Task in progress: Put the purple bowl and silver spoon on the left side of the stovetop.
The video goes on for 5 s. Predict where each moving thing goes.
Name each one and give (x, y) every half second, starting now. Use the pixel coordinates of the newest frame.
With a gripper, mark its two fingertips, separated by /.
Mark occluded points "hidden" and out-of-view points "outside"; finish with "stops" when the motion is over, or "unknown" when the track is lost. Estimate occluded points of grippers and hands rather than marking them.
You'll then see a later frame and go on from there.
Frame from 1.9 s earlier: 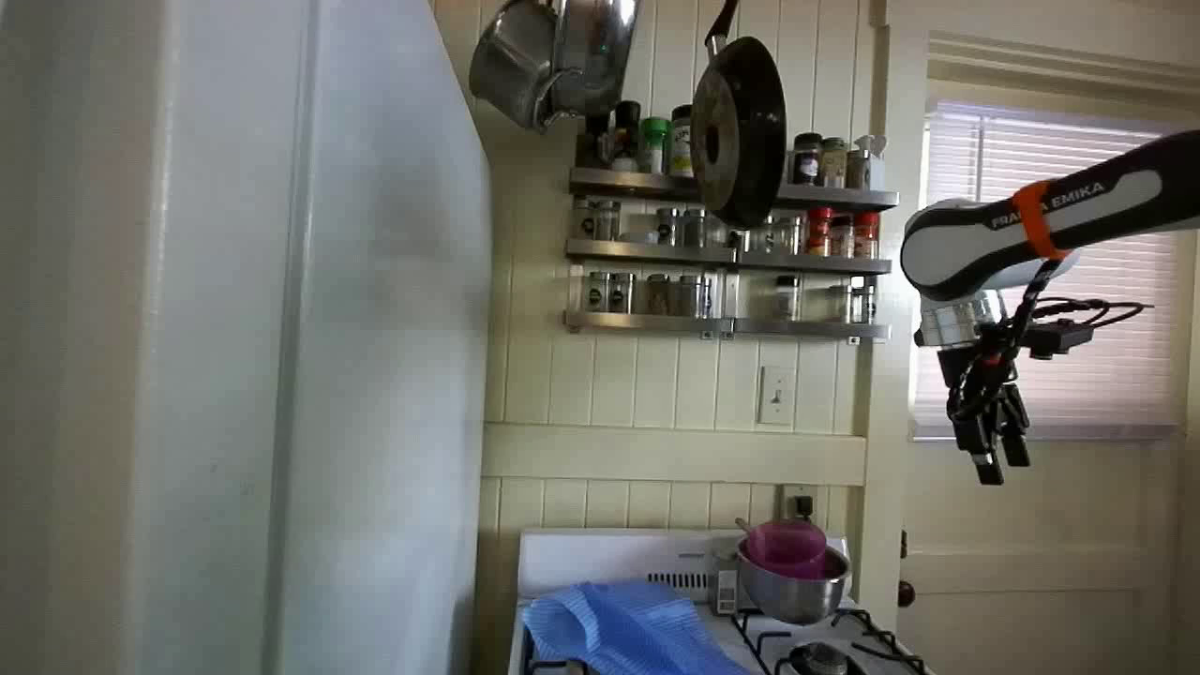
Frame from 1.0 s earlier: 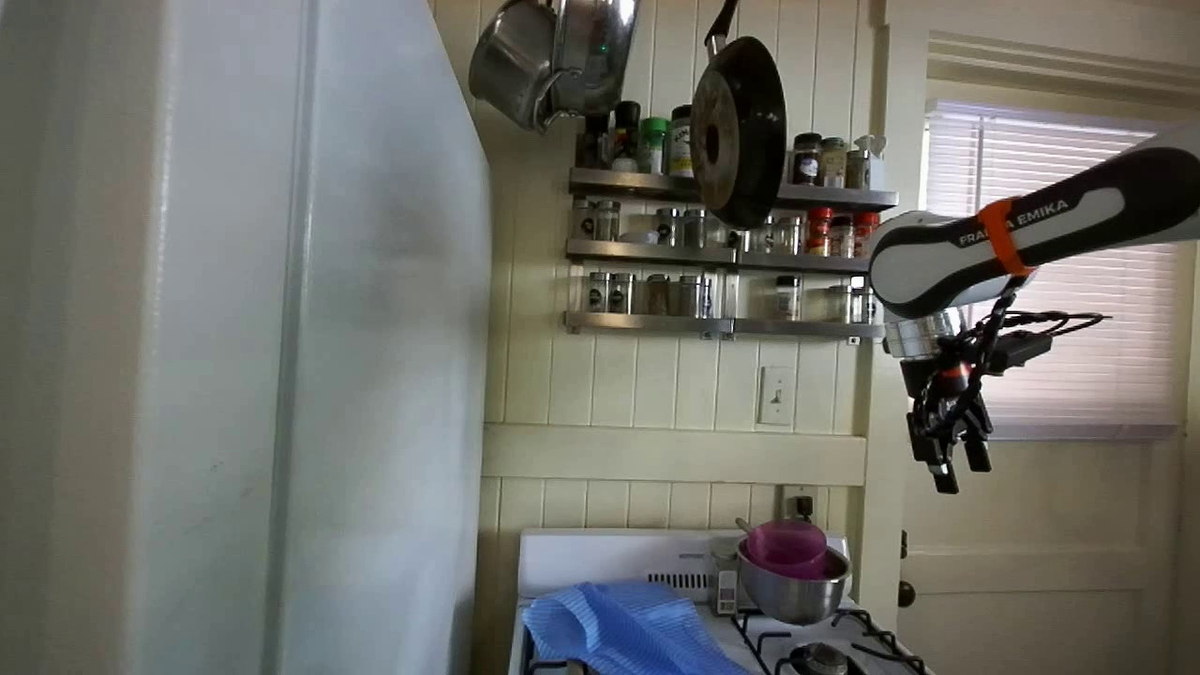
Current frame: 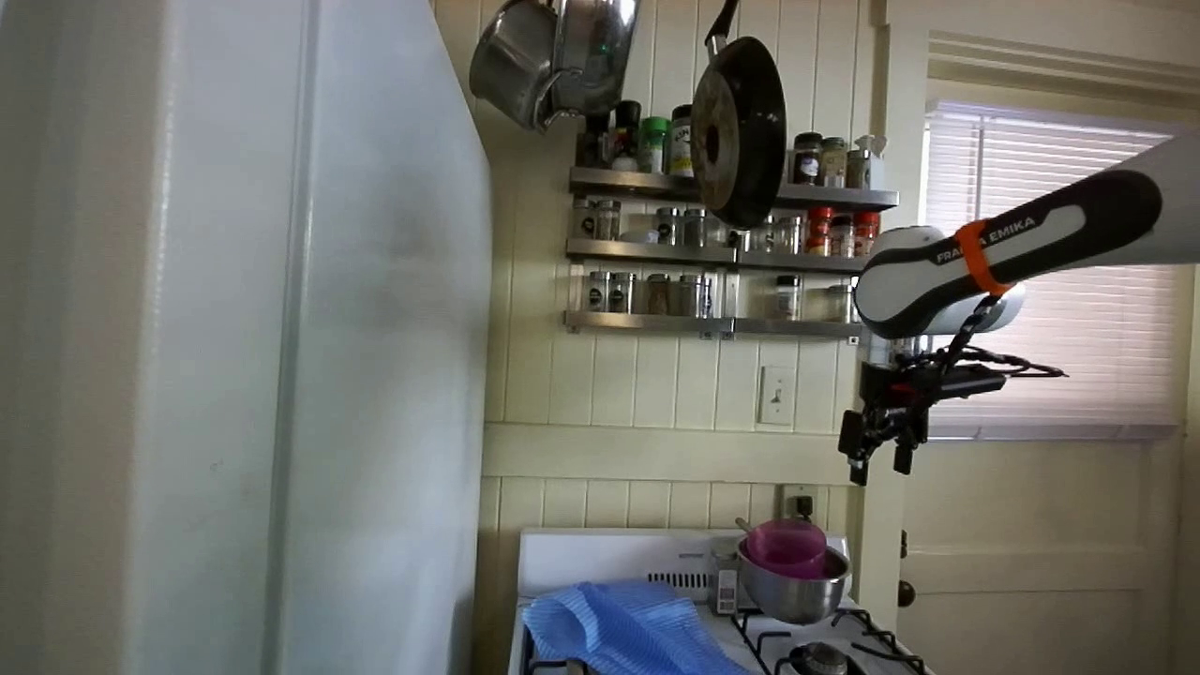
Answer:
purple bowl: (786, 551) (786, 551) (786, 551) (786, 551) (786, 551) (786, 551) (786, 551) (786, 551) (784, 559) (780, 577) (776, 596)
gripper: (900, 473)/(861, 485) (888, 514)/(847, 524) (887, 511)/(846, 521) (887, 512)/(847, 521) (883, 512)/(842, 522) (878, 520)/(838, 530) (867, 532)/(826, 540) (838, 535)/(810, 542) (815, 537)/(810, 538) (822, 529)/(821, 529) (816, 549)/(815, 550)

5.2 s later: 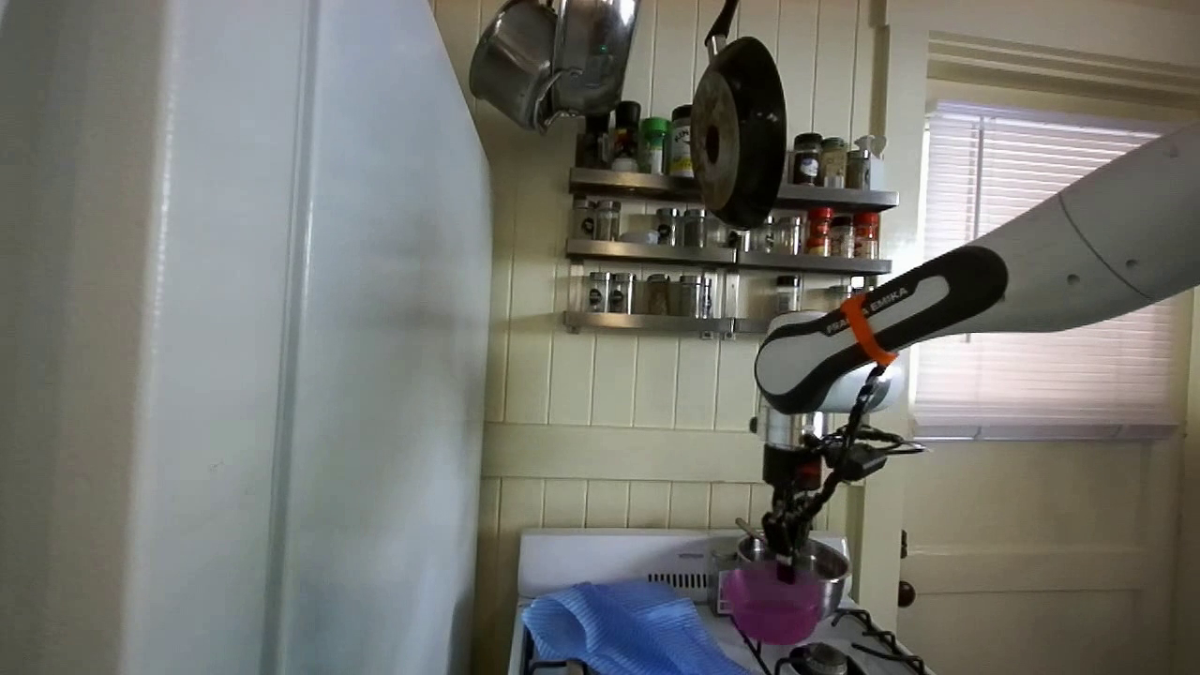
purple bowl: (774, 604) (697, 640) (671, 652) (671, 650) (671, 649) (656, 656) stops
gripper: (789, 579)/(788, 580) (707, 652)/(706, 653) (690, 603)/(689, 604) (691, 600)/(691, 601) (688, 622)/(687, 623) (668, 631)/(668, 632) (647, 640)/(646, 641) (653, 621)/(650, 637) (664, 571)/(655, 608) (683, 532)/(664, 574) (716, 519)/(689, 557)

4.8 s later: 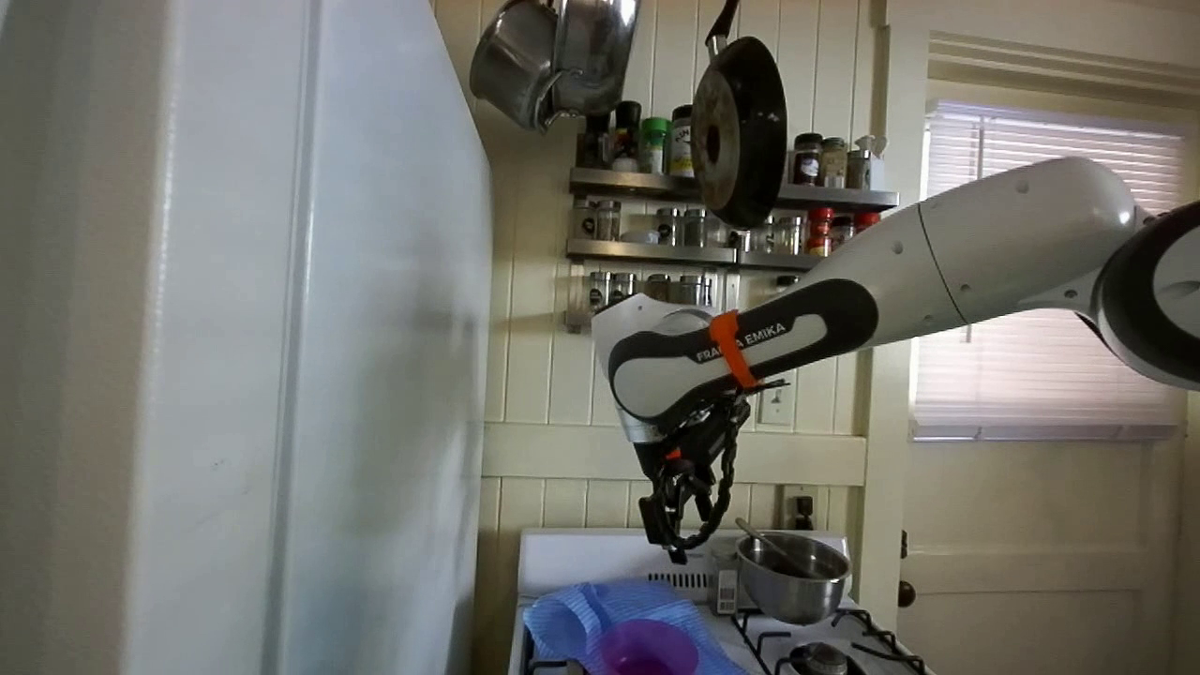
gripper: (709, 520)/(683, 559) (715, 520)/(689, 558) (715, 520)/(689, 558) (715, 520)/(689, 558) (715, 518)/(689, 555) (714, 516)/(688, 553) (715, 483)/(686, 515) (719, 475)/(689, 505) (747, 454)/(714, 477) (787, 477)/(752, 497) (807, 481)/(773, 499)

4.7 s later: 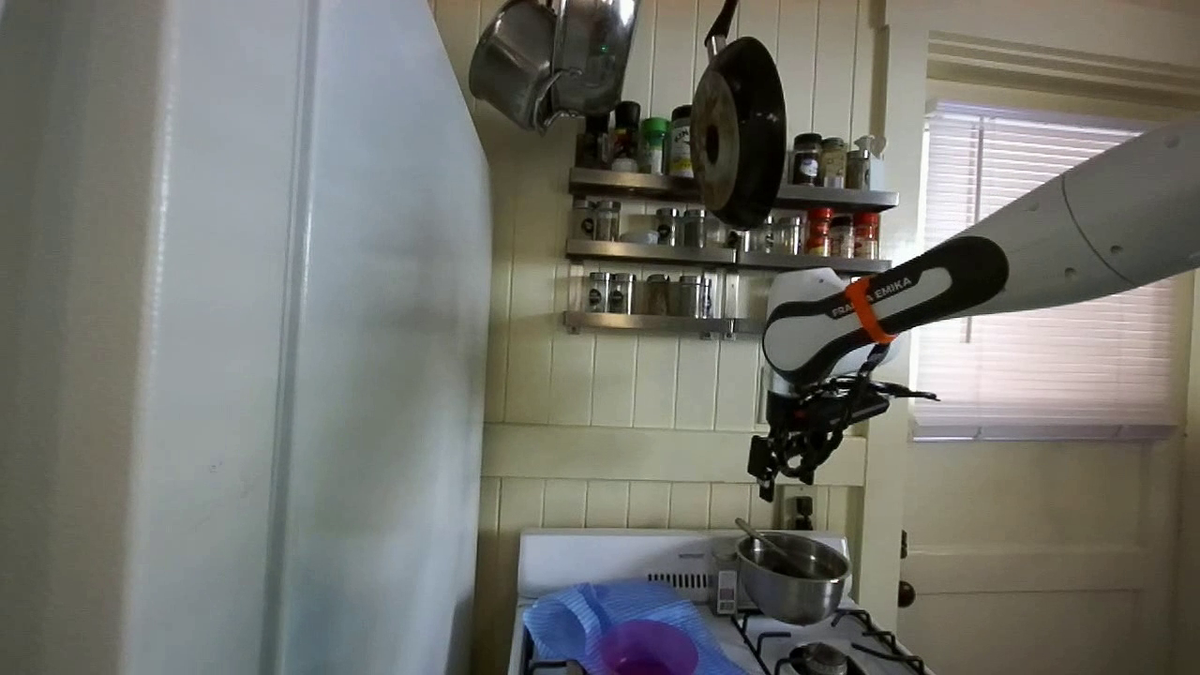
silver spoon: (782, 557) (782, 557) (782, 557) (782, 557) (782, 557) (782, 557) (781, 556) (779, 546) (781, 523) (787, 509) (791, 506)
gripper: (805, 482)/(769, 499) (813, 488)/(784, 507) (825, 508)/(799, 529) (816, 535)/(792, 555) (798, 546)/(782, 559) (790, 549)/(773, 564) (781, 559)/(776, 564) (777, 551)/(775, 554) (776, 519)/(773, 523) (780, 509)/(777, 512) (787, 503)/(784, 507)

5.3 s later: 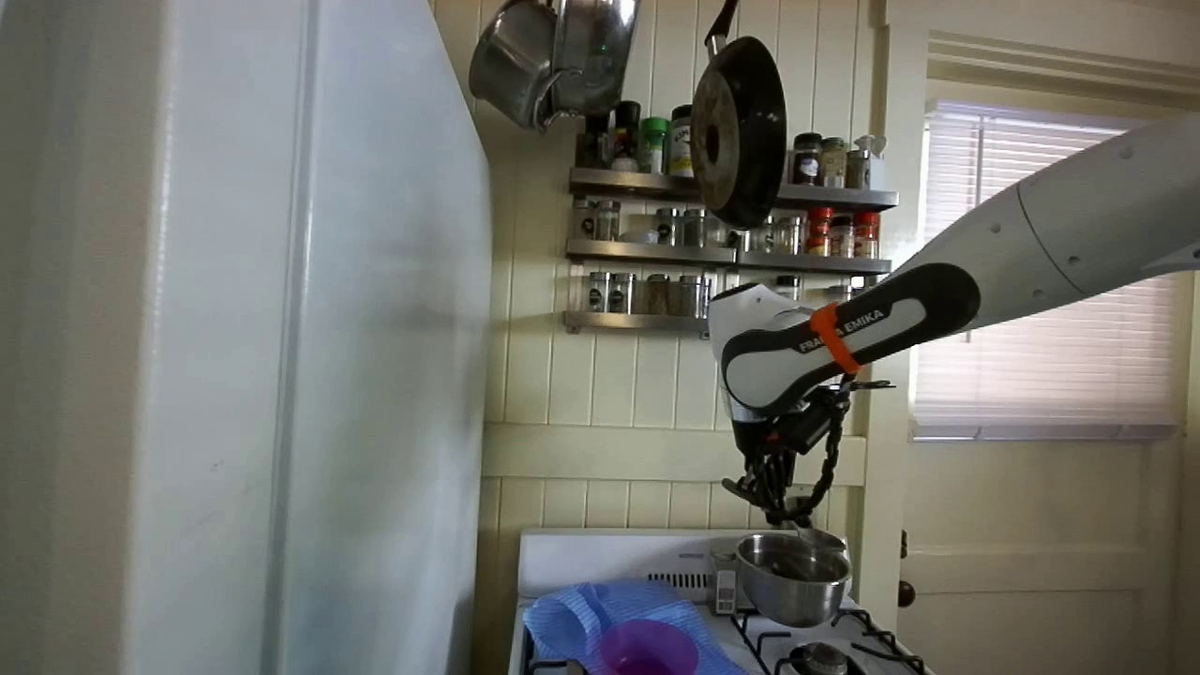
silver spoon: (784, 518) (751, 546) (730, 576) (712, 600) (700, 621) (695, 632) stops
gripper: (779, 518)/(776, 522) (750, 548)/(746, 552) (727, 579)/(723, 583) (706, 599)/(702, 602) (690, 620)/(687, 623) (695, 608)/(678, 626) (716, 534)/(678, 559) (790, 518)/(742, 530) (840, 527)/(785, 528) (834, 532)/(779, 536) (849, 513)/(790, 518)

